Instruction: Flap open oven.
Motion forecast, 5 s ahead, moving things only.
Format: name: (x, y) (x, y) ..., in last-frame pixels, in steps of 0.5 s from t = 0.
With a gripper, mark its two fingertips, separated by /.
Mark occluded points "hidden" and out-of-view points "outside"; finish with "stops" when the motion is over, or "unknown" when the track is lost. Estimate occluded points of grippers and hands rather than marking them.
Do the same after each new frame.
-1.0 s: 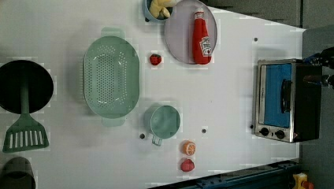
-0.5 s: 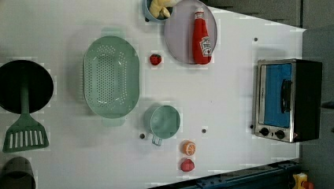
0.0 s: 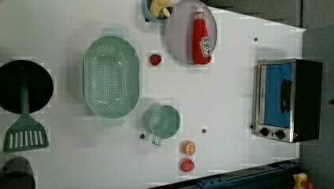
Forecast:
blue oven door with black handle: (278, 96) (278, 96) (278, 96) (278, 96) (278, 96) (278, 96) (278, 96) (277, 96) (272, 95) (260, 95) (250, 94)
robot gripper: (328, 102)/(331, 102) (310, 116)/(314, 114) (317, 115)/(320, 113) (316, 104)/(318, 104) (300, 103)/(303, 103) (287, 102)/(289, 101) (286, 99)/(288, 98) (281, 99)/(284, 98) (270, 97)/(273, 97) (250, 97)/(252, 97) (238, 98)/(241, 98)

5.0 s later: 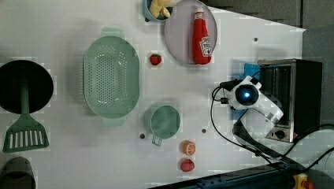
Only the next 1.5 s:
robot gripper: (237, 98)/(240, 98) (258, 91)/(262, 90) (279, 85)/(283, 82) (298, 79)/(302, 75)

